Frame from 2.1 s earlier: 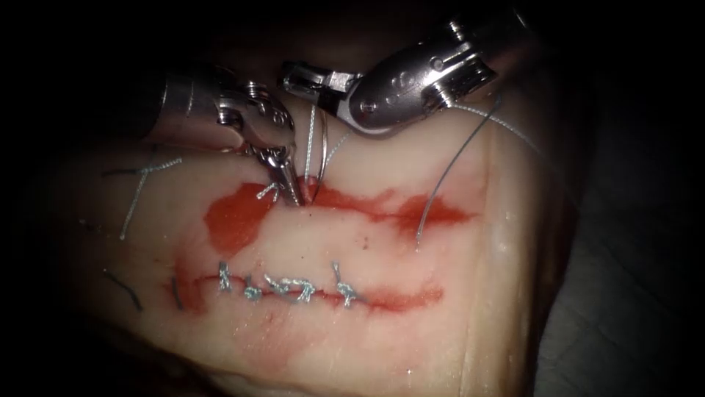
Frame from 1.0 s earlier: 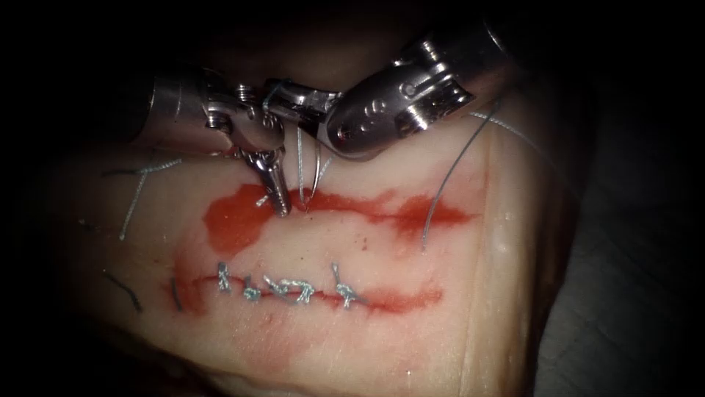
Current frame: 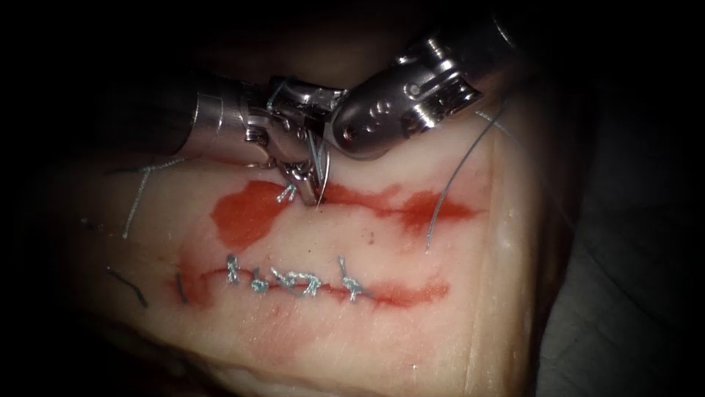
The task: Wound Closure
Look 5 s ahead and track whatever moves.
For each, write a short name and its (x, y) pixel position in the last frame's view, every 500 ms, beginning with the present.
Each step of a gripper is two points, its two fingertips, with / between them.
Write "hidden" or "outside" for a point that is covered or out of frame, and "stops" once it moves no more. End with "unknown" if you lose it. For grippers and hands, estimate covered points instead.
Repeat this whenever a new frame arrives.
curved suture needle: (324, 148) (321, 145) (317, 143) (317, 142) (319, 139) (322, 136) (325, 132) (334, 123) (335, 117) (311, 144) (307, 146)
left gripper: (311, 206)/(318, 203) (294, 209)/(302, 207) (285, 211)/(293, 209) (285, 209)/(293, 207) (287, 206)/(296, 203) (290, 202)/(298, 200) (289, 204)/(297, 201) (289, 203)/(297, 201) (287, 204)/(295, 202) (278, 210)/(287, 208) (275, 211)/(284, 209)
right gripper: (269, 97)/(275, 82) (266, 94)/(273, 78) (264, 93)/(271, 77) (265, 90)/(271, 74) (267, 85)/(274, 70) (269, 81)/(277, 65) (270, 78)/(277, 62) (276, 69)/(284, 52) (279, 60)/(288, 43) (254, 91)/(261, 74) (249, 93)/(257, 76)

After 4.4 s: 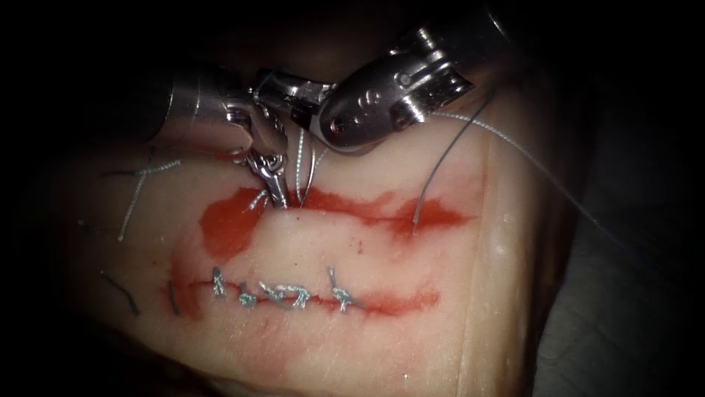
left gripper: (279, 210)/(287, 207) (275, 211)/(284, 209) (272, 212)/(281, 210) (273, 210)/(282, 207) (276, 199)/(285, 196) (269, 184)/(277, 180) (256, 238)/(263, 232) (309, 257)/(313, 249) (311, 259)/(315, 250) (314, 261)/(317, 252) (316, 263)/(319, 254)
right gripper: (254, 90)/(262, 74) (250, 92)/(258, 76) (246, 94)/(254, 78) (246, 92)/(253, 76) (249, 91)/(257, 75) (261, 97)/(269, 80) (266, 86)/(274, 69) (266, 87)/(274, 69) (269, 84)/(276, 68) (272, 82)/(279, 66) (275, 76)/(283, 60)

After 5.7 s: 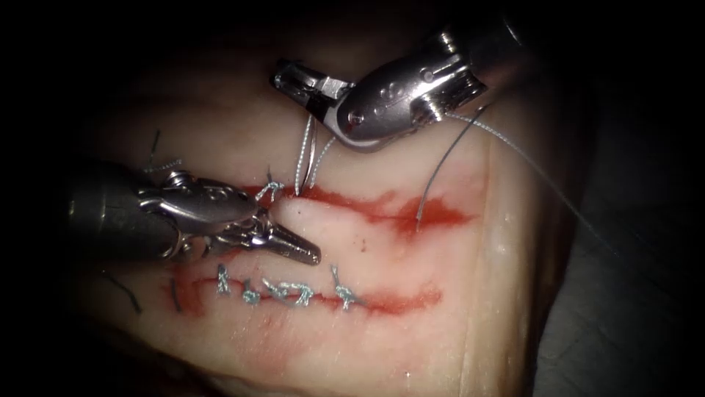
curved suture needle: (312, 141) (313, 141) (311, 142) (309, 144) (310, 143) (310, 143) (309, 145) (307, 148) (306, 150) (305, 152) (300, 161)
left gripper: (317, 264)/(321, 255) (317, 265)/(321, 256) (317, 266)/(321, 257) (317, 266)/(321, 257) (318, 267)/(321, 258) (318, 267)/(322, 258) (317, 268)/(321, 259) (309, 268)/(312, 259) (284, 277)/(288, 269) (259, 287)/(263, 279) (211, 276)/(232, 239)
right gripper: (271, 79)/(279, 63) (273, 79)/(281, 64) (274, 78)/(282, 62) (272, 80)/(281, 64) (276, 76)/(285, 60) (277, 75)/(286, 60) (280, 76)/(291, 61) (284, 75)/(297, 62) (287, 78)/(301, 64) (290, 81)/(304, 66) (288, 95)/(300, 84)

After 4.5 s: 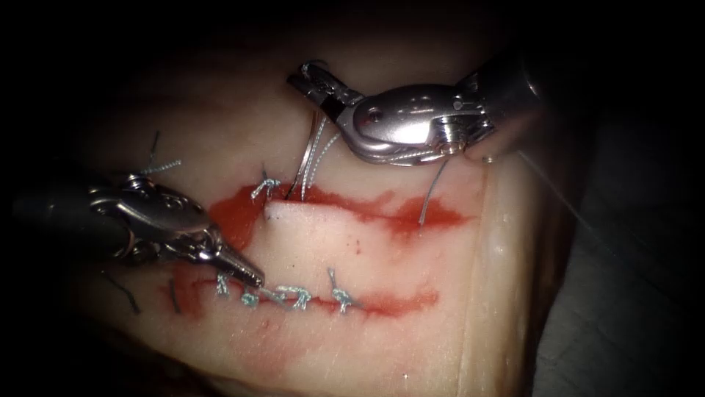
curved suture needle: (305, 152) (300, 161) (294, 170) (290, 173) (286, 178) (252, 176) (211, 172) (169, 168) hidden hidden hidden
green braided suture thread: (424, 137) (423, 131) (421, 125) (419, 124) (419, 125) (408, 133) (395, 143) (383, 152) (363, 161) (341, 169) (319, 176)
left gripper: (259, 287)/(263, 279) (211, 276)/(232, 239) (178, 263)/(212, 198) (205, 245)/(237, 156) (249, 238)/(271, 172) (244, 204)/(256, 157) (226, 162)/(228, 130) (207, 121)/(201, 102) outside outside outside
right gripper: (290, 81)/(304, 66) (288, 95)/(300, 84) (286, 110)/(295, 102) (281, 124)/(288, 119) (275, 142)/(282, 139) (283, 140)/(300, 130) (294, 132)/(323, 114) (305, 125)/(347, 97) (286, 166)/(318, 143) (258, 220)/(276, 204) (231, 273)/(233, 266)

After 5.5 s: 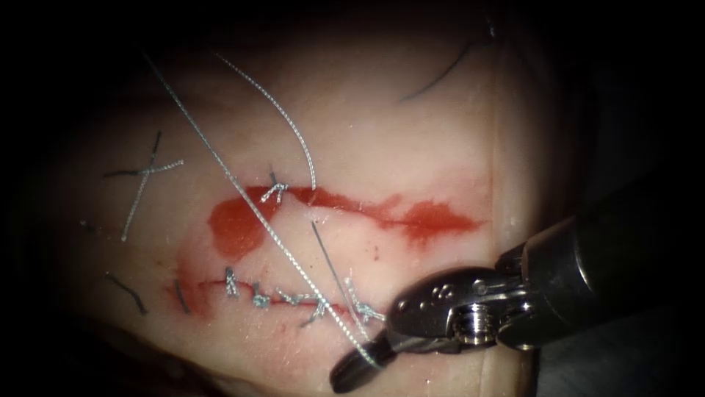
curved suture needle: hidden (132, 110) (120, 112) (109, 114) (97, 116) (112, 127) (123, 135) stops
green braided suture thread: (292, 226) (286, 243) (283, 243) (279, 243) (275, 243) (308, 248) (358, 248) (386, 244) (303, 248) (295, 248) (295, 248)
left gripper: outside (132, 66)/(125, 57) (111, 67)/(104, 58) (90, 68)/(83, 60) (68, 68)/(62, 61) (107, 77)/(99, 69) (126, 84)/(119, 76) (126, 86)/(120, 78) stops
right gripper: (333, 386)/(333, 377) (303, 249)/(323, 201) (297, 234)/(316, 210) (290, 218)/(310, 219) (284, 203)/(303, 228) (319, 191)/(324, 198) (485, 206)/(488, 214) (601, 201)/(604, 208) outside (437, 86)/(468, 135) (339, 213)/(348, 229)

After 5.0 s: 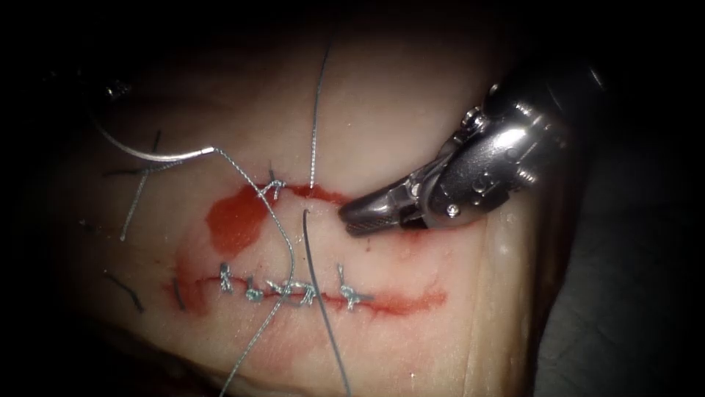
green braided suture thread: (295, 248) (280, 243) (292, 245) (295, 247) (315, 248) (358, 248) (379, 246) (374, 237) (372, 238) (358, 244) (347, 248)
left gripper: (130, 90)/(123, 83) (134, 94)/(128, 86) (134, 94)/(128, 86) (135, 95)/(128, 87) (137, 97)/(130, 89) (140, 98)/(133, 90) (143, 100)/(137, 93) stops
right gripper: (339, 213)/(348, 229) (296, 200)/(304, 221) (298, 192)/(308, 219) (309, 201)/(315, 217) (372, 204)/(376, 214) (515, 200)/(518, 208) (640, 207)/(642, 215) outside outside outside (424, 94)/(454, 116)

